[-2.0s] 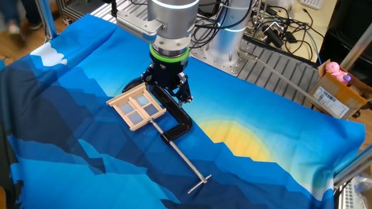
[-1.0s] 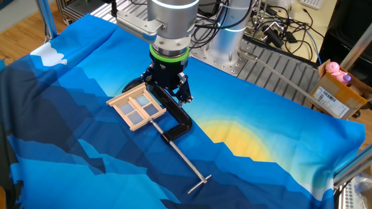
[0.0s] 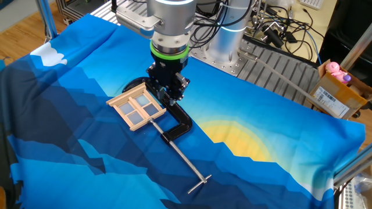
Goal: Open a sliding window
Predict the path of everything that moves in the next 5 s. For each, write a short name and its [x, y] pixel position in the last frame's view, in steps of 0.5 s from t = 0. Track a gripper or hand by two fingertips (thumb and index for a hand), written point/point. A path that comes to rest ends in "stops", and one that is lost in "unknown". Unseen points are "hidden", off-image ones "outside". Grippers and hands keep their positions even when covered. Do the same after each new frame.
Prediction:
gripper: [173, 103]/[161, 96] [160, 100]/[159, 99] [158, 101]/[154, 99] [157, 109]/[147, 102] [156, 108]/[150, 105] [157, 107]/[152, 104] [157, 108]/[152, 104] [154, 109]/[146, 102] [144, 108]/[131, 98] [135, 104]/[121, 94] [128, 99]/[115, 90]

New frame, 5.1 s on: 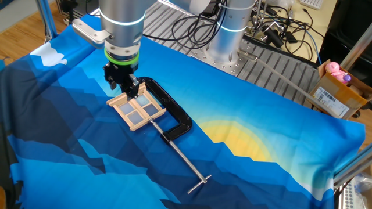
gripper: [128, 99]/[115, 89] [127, 102]/[115, 92] [130, 104]/[113, 92] [130, 106]/[114, 94] [131, 107]/[115, 95] [133, 110]/[117, 97] stops

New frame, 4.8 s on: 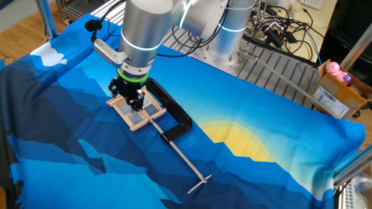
gripper: [132, 112]/[115, 98] [132, 112]/[115, 98] [131, 112]/[115, 98] [131, 112]/[115, 98] [130, 111]/[114, 97] [130, 110]/[113, 97] [129, 109]/[113, 96] [129, 109]/[112, 96] [128, 107]/[111, 94] stops

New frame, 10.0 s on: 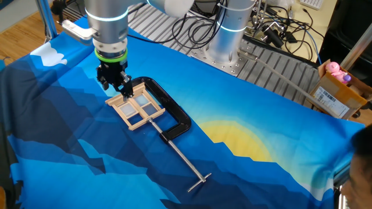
human hand: outside outside outside outside outside outside [312, 150]/[308, 140] [307, 151]/[303, 143] [301, 152]/[296, 147] stops

